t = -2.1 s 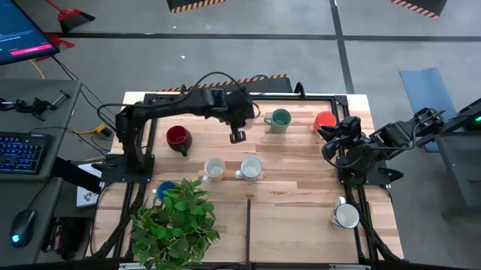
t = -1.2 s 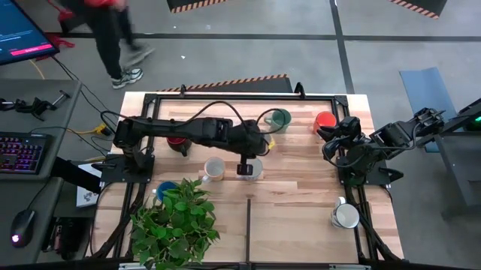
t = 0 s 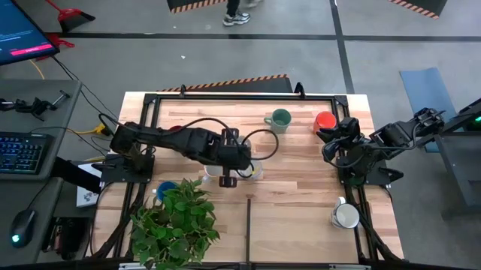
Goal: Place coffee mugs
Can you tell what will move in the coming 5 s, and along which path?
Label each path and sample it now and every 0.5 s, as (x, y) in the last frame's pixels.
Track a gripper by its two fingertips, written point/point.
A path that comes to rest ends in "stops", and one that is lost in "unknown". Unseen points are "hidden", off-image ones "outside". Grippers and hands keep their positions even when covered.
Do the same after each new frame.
cream white mug: (243, 167) (244, 150) (245, 137) (246, 139) (247, 142) stops
robot's left gripper: (241, 157)/(241, 157) (237, 144)/(237, 144) (237, 149)/(237, 149) (243, 150)/(243, 150) (247, 151)/(247, 152) (249, 149)/(249, 151) (253, 146)/(253, 148) (241, 128)/(241, 130) (228, 127)/(228, 129) (227, 125)/(227, 127) (214, 120)/(214, 122)
robot's right gripper: (316, 133)/(319, 130) (312, 138)/(315, 135) (311, 138)/(314, 136) (309, 139)/(311, 136) (307, 139)/(309, 136) (307, 139)/(309, 136) (307, 139)/(309, 136) (308, 133)/(310, 131) (299, 118)/(302, 116) (306, 119)/(312, 116) (315, 122)/(321, 118)

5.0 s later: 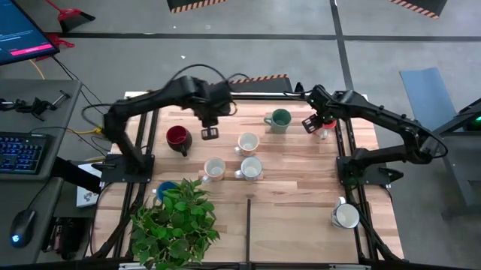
white mug with orange-red interior: (325, 124) (325, 124) (325, 124) (322, 119) (313, 142) (304, 171) (304, 196) (310, 209) (317, 211) (322, 213) (320, 214)
robot's left gripper: (214, 120)/(214, 122) (200, 122)/(200, 124) (204, 122)/(204, 124) (208, 126)/(208, 128) stops
robot's right gripper: (315, 122)/(321, 118) (314, 129)/(320, 126) (312, 127)/(316, 125) (311, 122)/(311, 122) (306, 133)/(306, 133) (300, 179)/(300, 179) (298, 199)/(298, 199) (301, 213)/(301, 213) (309, 217)/(309, 217) stops

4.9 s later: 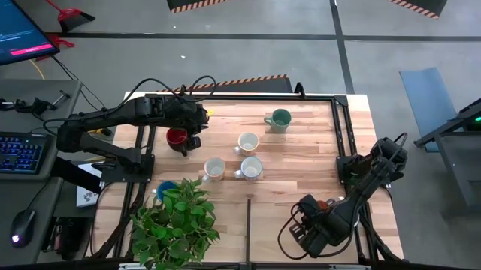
robot's left gripper: (207, 124)/(208, 126) (207, 124)/(208, 126) (207, 124)/(208, 126) (207, 124)/(208, 126) (207, 124)/(208, 126) (207, 124)/(208, 126) (207, 124)/(208, 126) (190, 125)/(191, 127) (186, 127)/(189, 131) (181, 130)/(186, 134) (181, 138)/(186, 140)
robot's right gripper: (307, 218)/(307, 218) (307, 219)/(307, 219) (305, 222)/(306, 221) (305, 222)/(308, 220) (308, 222)/(312, 219) (310, 214)/(314, 211) (293, 161)/(296, 157) (307, 122)/(311, 119) (298, 132)/(301, 129) (298, 135)/(301, 132) (297, 138)/(301, 135)

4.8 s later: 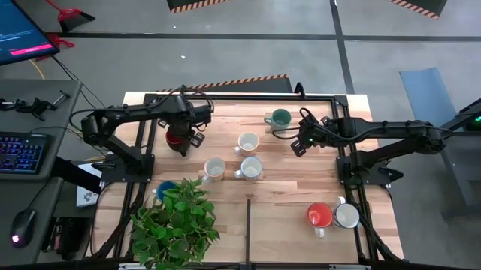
black mug with dark red interior: (179, 140) (177, 140) (179, 140) (189, 137) (205, 123) (218, 128) (223, 138) (225, 140) (229, 144) stops
robot's left gripper: (179, 137)/(183, 140) (184, 139)/(188, 141) (185, 145)/(188, 147) (199, 143)/(200, 143) (216, 127)/(216, 128) (229, 132)/(230, 132) (231, 145)/(231, 146) (232, 149)/(232, 149) (237, 152)/(237, 152) (236, 155)/(236, 156) (234, 152)/(237, 156)
robot's right gripper: (298, 137)/(301, 134) (297, 139)/(300, 136) (297, 140)/(300, 137) (297, 140)/(300, 137) (294, 140)/(297, 137) (294, 142)/(297, 139) (294, 144)/(297, 141) (294, 145)/(297, 142) stops

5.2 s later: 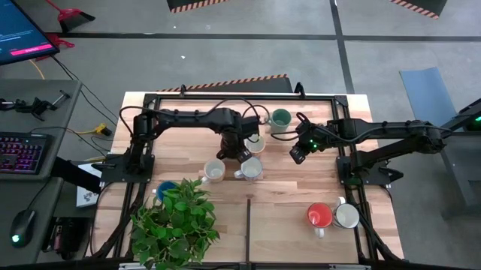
robot's left gripper: (234, 149)/(238, 153) (231, 138)/(234, 143) (211, 138)/(213, 144) (173, 156)/(175, 163) (159, 166)/(160, 172) (161, 173)/(161, 179) (164, 178)/(164, 184) (166, 179)/(167, 185) (171, 182)/(171, 188) (172, 183)/(173, 189) (174, 184)/(174, 185)

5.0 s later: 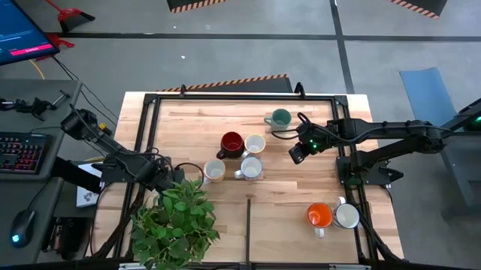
mug with blue interior: (168, 191) (171, 181) (186, 163) (203, 143) (235, 146) (251, 157) (258, 166) (235, 166) (225, 186) (224, 194) (223, 200)
robot's left gripper: (174, 184)/(174, 185) (174, 175)/(174, 175) (181, 153)/(181, 153) (202, 130)/(202, 131) (235, 131)/(235, 131) (252, 145)/(252, 145) (258, 153)/(258, 153) (236, 153)/(236, 153) (228, 174)/(228, 174) (228, 187)/(228, 187) (228, 191)/(228, 191)
robot's right gripper: (293, 151)/(296, 149) (293, 151)/(296, 149) (293, 149)/(296, 147) (293, 149)/(296, 147) (300, 142)/(304, 139) (308, 133)/(312, 131) (309, 132)/(313, 131) (309, 135)/(312, 133) (308, 136)/(312, 134) (307, 140)/(310, 138) (306, 142)/(309, 140)

